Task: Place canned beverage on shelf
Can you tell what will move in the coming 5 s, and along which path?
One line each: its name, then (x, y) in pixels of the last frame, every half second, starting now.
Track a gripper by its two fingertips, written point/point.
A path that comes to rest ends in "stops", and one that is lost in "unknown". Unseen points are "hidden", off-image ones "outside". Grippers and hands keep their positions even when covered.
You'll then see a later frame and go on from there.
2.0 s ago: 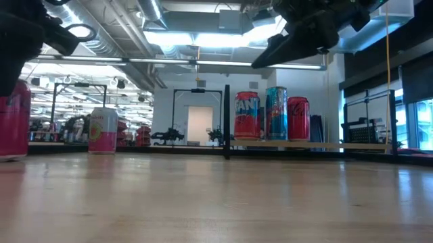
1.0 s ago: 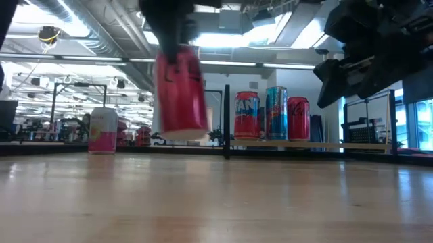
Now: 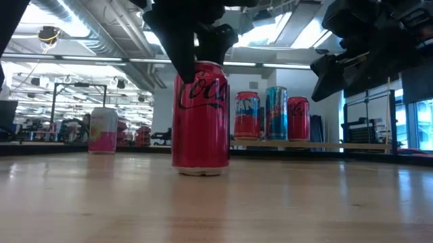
red Coca-Cola can: (201, 119) (202, 119) (202, 119) (202, 119) (202, 119) (202, 119) (202, 119) (200, 119) (198, 119) (231, 115) (258, 108)
robot's left gripper: (214, 88)/(191, 80) (218, 73)/(197, 68) (183, 43)/(170, 31) (162, 88)/(151, 83) (159, 111)/(149, 106) (162, 109)/(150, 105) stops
robot's right gripper: (348, 88)/(314, 100) (339, 78)/(307, 91) (328, 61)/(297, 79) (277, 44)/(260, 61) (239, 45)/(231, 61) (217, 47)/(214, 63) (205, 44)/(201, 65) (194, 82)/(192, 96) (194, 82)/(192, 92) (221, 79)/(218, 87) (267, 71)/(266, 77)

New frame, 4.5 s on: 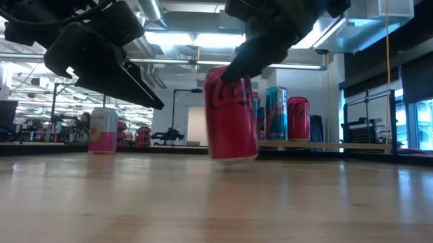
red Coca-Cola can: (231, 115) (258, 108) (285, 102) (306, 99) (303, 108) (301, 116) stops
robot's right gripper: (221, 79)/(218, 87) (267, 71)/(266, 77) (298, 70)/(304, 72) (296, 86)/(303, 87) (293, 93)/(302, 95) (294, 99)/(304, 100) (291, 97)/(303, 100) (320, 68)/(328, 80) (426, 58)/outside outside outside

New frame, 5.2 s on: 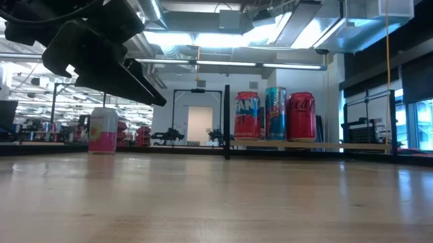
pink and white Spindrift can: hidden (432, 76) (390, 74) (353, 84) (337, 102) (322, 120) stops
robot's left gripper: (165, 104)/(154, 100) (166, 104)/(154, 101) (165, 104)/(151, 101) (166, 103)/(152, 100) (167, 103)/(154, 101) (169, 104)/(157, 103) (169, 104)/(157, 103) (167, 84)/(168, 82) (121, 84)/(135, 87) (100, 100)/(117, 103) (98, 113)/(115, 115)
robot's right gripper: outside outside (375, 58)/(376, 61) (340, 84)/(342, 84) (326, 108)/(328, 108) (318, 114)/(319, 114) (320, 101)/(322, 102) (306, 52)/(310, 61) (295, 61)/(289, 74) (299, 66)/(288, 79) (294, 61)/(284, 75)

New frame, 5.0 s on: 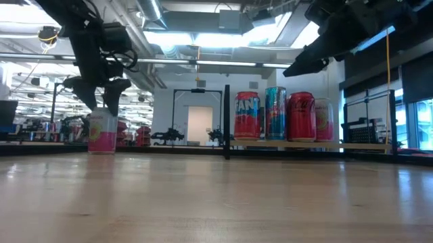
pink and white Spindrift can: (103, 130) (125, 122) (147, 113) (189, 126) (202, 124) (214, 124) (210, 124) (211, 124) (212, 124) stops
robot's left gripper: (98, 113)/(115, 115) (108, 116)/(119, 117) (144, 96)/(152, 92) (185, 102)/(192, 98) (204, 98)/(210, 92) (211, 102)/(219, 96) (208, 73)/(214, 62) (172, 107)/(179, 114) (191, 124)/(199, 128) (197, 122)/(205, 123) (199, 121)/(207, 121)
robot's right gripper: (294, 61)/(284, 75) (288, 71)/(280, 85) (293, 71)/(281, 88) (293, 72)/(282, 88) (295, 75)/(285, 91) (296, 78)/(286, 93) (296, 78)/(286, 94) (286, 73)/(261, 92) (266, 72)/(243, 92) (259, 79)/(237, 98) (252, 85)/(227, 104)

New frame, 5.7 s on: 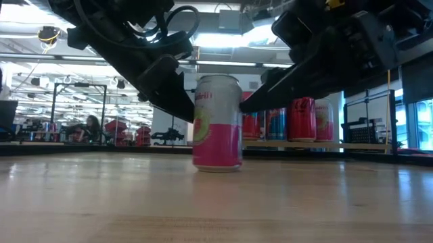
pink and white Spindrift can: (218, 124) (222, 124) (225, 124) (225, 124) (225, 124) (224, 124) (239, 110) (284, 95) (335, 91) (337, 105) (332, 115)
robot's left gripper: (196, 123)/(202, 123) (195, 124)/(200, 124) (196, 123)/(200, 122) (175, 106)/(177, 104) (158, 121)/(157, 117) stops
robot's right gripper: (260, 102)/(239, 114) (252, 116)/(242, 119) (252, 122)/(245, 121) (252, 93)/(245, 100) (232, 54)/(230, 69) (219, 95)/(217, 103) (225, 100)/(223, 103) (281, 74)/(277, 80) (328, 76)/(332, 79) (327, 93)/(336, 94) (322, 107)/(330, 108)

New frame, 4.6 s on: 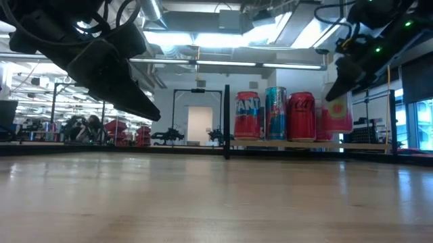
pink and white Spindrift can: (337, 108) (330, 116) stops
robot's left gripper: (160, 119)/(158, 114) (160, 119)/(158, 114) (160, 119)/(158, 115) (177, 98)/(177, 90) (189, 89)/(187, 85) (153, 72)/(153, 72) (124, 74)/(124, 73) (121, 69)/(121, 69) (124, 75)/(124, 75) stops
robot's right gripper: (328, 97)/(337, 97) (319, 108)/(328, 109) (317, 100)/(329, 104) (305, 64)/(307, 75) (304, 58)/(303, 60) (326, 65)/(326, 66) (336, 76)/(336, 76) stops

